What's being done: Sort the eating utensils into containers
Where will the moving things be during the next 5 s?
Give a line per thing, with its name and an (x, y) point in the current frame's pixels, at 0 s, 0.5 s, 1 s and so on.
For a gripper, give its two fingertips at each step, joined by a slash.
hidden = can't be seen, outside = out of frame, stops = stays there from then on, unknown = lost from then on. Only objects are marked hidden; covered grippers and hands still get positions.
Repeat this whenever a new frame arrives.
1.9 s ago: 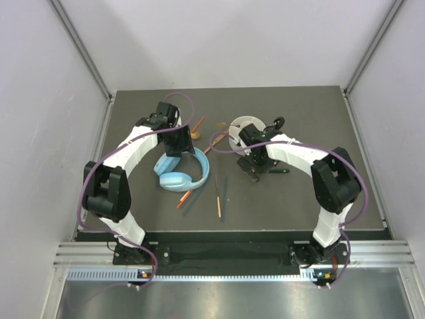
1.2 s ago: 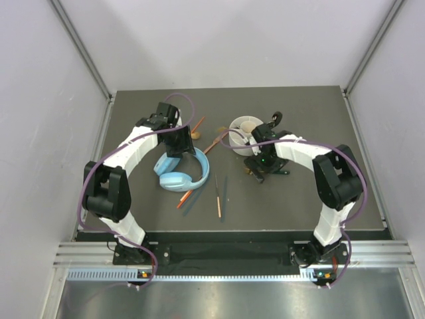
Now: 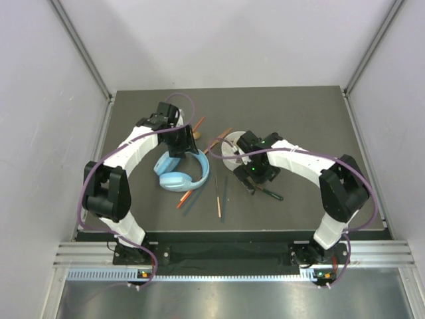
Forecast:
white divided utensil holder: (240, 151) (241, 152) (241, 151) (243, 146) (244, 135) stops
black spoon: hidden hidden (253, 154) (255, 148) (257, 137) hidden (262, 132) (260, 135) (259, 137) stops
gold knife: (226, 146) (228, 143) (230, 140) (231, 135) (232, 125) (231, 121) (229, 119) (232, 116) stops
robot's left gripper: (187, 157)/(199, 153) (198, 159)/(210, 156) (217, 171)/(229, 170) (221, 175)/(233, 173) (226, 159)/(238, 157) (213, 142)/(225, 139) (192, 142)/(204, 139) (191, 145)/(203, 142) (191, 145)/(203, 142) (191, 146)/(203, 143) (190, 148)/(202, 145)
robot's right gripper: (252, 193)/(270, 180) (249, 168)/(268, 156) (253, 153)/(275, 144) (258, 133)/(283, 126) (261, 150)/(284, 142) (257, 177)/(277, 168) (261, 204)/(280, 194) (258, 199)/(275, 190) (265, 197)/(272, 193) (265, 198)/(268, 196) (266, 196)/(267, 196)

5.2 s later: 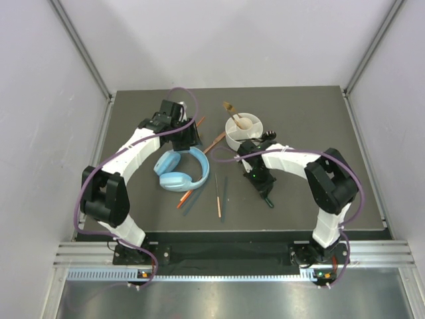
gold fork with green handle: (258, 187) (249, 159) (247, 120) (248, 90) (245, 95) (246, 99) (248, 105) (249, 109) (250, 114) stops
black spoon: (257, 138) hidden hidden (257, 138) (257, 138) (256, 139) (254, 140) (247, 141) (239, 141) stops
robot's left gripper: (190, 148)/(202, 145) (184, 148)/(196, 144) (180, 148)/(192, 144) (179, 148)/(190, 143) (179, 149)/(191, 144) (180, 151)/(191, 146) (181, 149)/(192, 145) (181, 149)/(193, 144) (182, 148)/(194, 144) (183, 146)/(194, 142) (175, 133)/(187, 129)
robot's right gripper: (264, 196)/(265, 195) (250, 173)/(250, 173) (252, 118)/(252, 118) (250, 104)/(251, 104) (247, 106)/(248, 105) (248, 113)/(249, 113) (250, 117)/(251, 116) (251, 121)/(255, 119) (252, 120)/(263, 116) (252, 104)/(267, 100) (254, 106)/(270, 104)

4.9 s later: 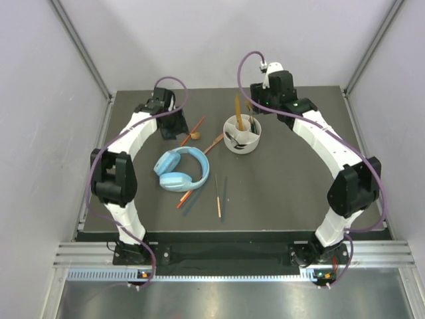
robot's left gripper: (176, 138)/(188, 133) (176, 131)/(187, 127) (174, 132)/(185, 128) (180, 133)/(183, 132) (184, 136)/(186, 135) (181, 127)/(188, 123) (180, 133)/(188, 129) (179, 132)/(187, 127) (180, 137)/(188, 133) (184, 137)/(184, 137) (180, 132)/(180, 132)
robot's right gripper: (253, 105)/(269, 102) (261, 129)/(277, 127) (261, 133)/(277, 131) (260, 135)/(276, 133) (262, 136)/(278, 135) (261, 137)/(277, 135) (271, 134)/(287, 134) (275, 134)/(290, 134) (283, 136)/(298, 138) (284, 139)/(298, 142) (281, 138)/(294, 141)

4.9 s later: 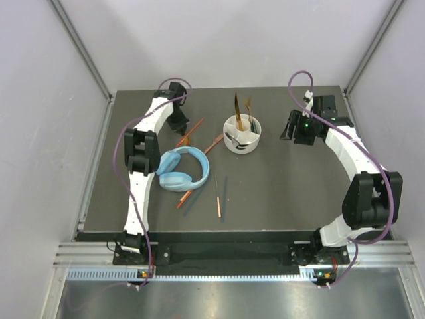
gold spoon with green handle: (181, 129) (178, 118) (187, 118) (197, 109) (206, 95) (219, 105) (232, 118) (231, 136) (232, 137) stops
robot's left gripper: (182, 134)/(182, 134) (179, 121)/(179, 121) (191, 123)/(191, 123) (198, 116)/(198, 116) (206, 95)/(206, 95) (239, 98)/(239, 98) (234, 118)/(234, 118) (234, 136)/(234, 136) (234, 134)/(234, 134) (232, 137)/(232, 137) (234, 138)/(234, 138)
robot's right gripper: (281, 138)/(294, 141) (278, 135)/(289, 137) (277, 134)/(289, 137) (277, 128)/(289, 130) (272, 129)/(284, 131) (276, 131)/(288, 133) (277, 133)/(289, 134) (278, 136)/(290, 138) (279, 138)/(291, 139) stops

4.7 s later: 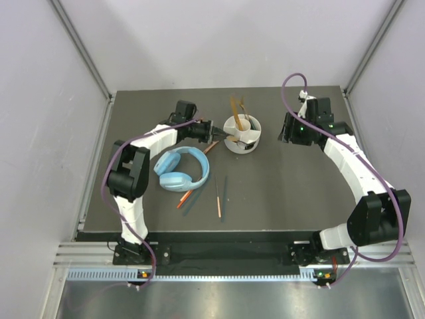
gold fork with green handle: (247, 114) (246, 114) (245, 114) (244, 114) (243, 114) (242, 114) (241, 114) (240, 114) stops
gold spoon with green handle: (232, 138) (233, 138) (235, 138) (237, 138) (239, 138) (240, 139) (242, 139) (244, 139) (246, 139) stops
light blue headphones: (182, 169) (181, 168) (180, 168) (179, 168) (178, 167) (177, 167) (176, 166) (175, 166) stops
black spoon: (242, 142) (243, 141) (244, 141) (245, 141) (246, 141) (247, 141) (248, 141) (249, 141) stops
robot's left gripper: (233, 136)/(233, 136) (235, 137)/(235, 136) (236, 140)/(238, 130) (213, 124)/(213, 115) (184, 144)/(190, 138) (167, 155)/(174, 152) (183, 134)/(190, 130) (170, 135)/(178, 134) (172, 129)/(181, 128) (178, 129)/(186, 128) (181, 131)/(190, 132)
robot's right gripper: (279, 139)/(292, 140) (279, 139)/(292, 141) (280, 140)/(292, 141) (282, 129)/(295, 131) (282, 122)/(296, 124) (277, 123)/(289, 125) (274, 125)/(286, 128) (272, 127)/(283, 130) (272, 127)/(283, 130) (271, 129)/(283, 131) (270, 131)/(282, 134)

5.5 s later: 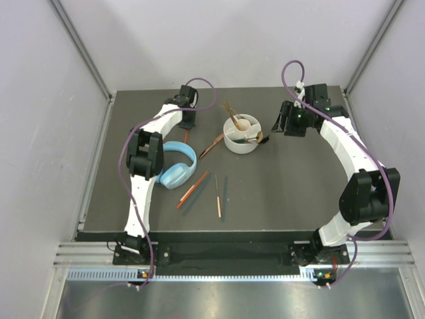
gold fork with green handle: (236, 114) (236, 114) (236, 114) (236, 114) (237, 114) (243, 114) (248, 114) (252, 116) (252, 115) stops
gold spoon with green handle: (249, 139) (249, 139) (249, 139) (249, 139) (248, 139) (244, 140) (238, 141) (232, 140) (233, 140) (236, 141) (237, 141)
orange chopstick: (189, 125) (188, 128) (188, 133) (191, 123) (200, 109) (221, 114) (237, 118) stops
black spoon: (252, 141) (252, 141) (252, 141) (252, 141) (252, 141) (247, 142) (241, 142) (236, 142) (237, 142) (240, 143) (241, 143)
gold knife: (232, 117) (232, 117) (232, 117) (232, 117) (233, 117) (235, 115) (237, 113) stops
robot's left gripper: (187, 130)/(187, 130) (187, 134)/(187, 134) (187, 136)/(187, 136) (188, 117)/(188, 117) (204, 106)/(204, 106) (215, 108)/(215, 108) (219, 105)/(220, 105) (223, 125)/(229, 124) (222, 128)/(228, 128) (222, 132)/(230, 131) (225, 136)/(234, 136)
robot's right gripper: (273, 130)/(284, 133) (272, 131)/(284, 135) (272, 132)/(284, 135) (272, 132)/(284, 135) (271, 132)/(283, 135) (272, 138)/(283, 141) (273, 137)/(284, 140) (272, 132)/(283, 135) (270, 135)/(281, 138) (265, 133)/(276, 136) (259, 133)/(270, 135)

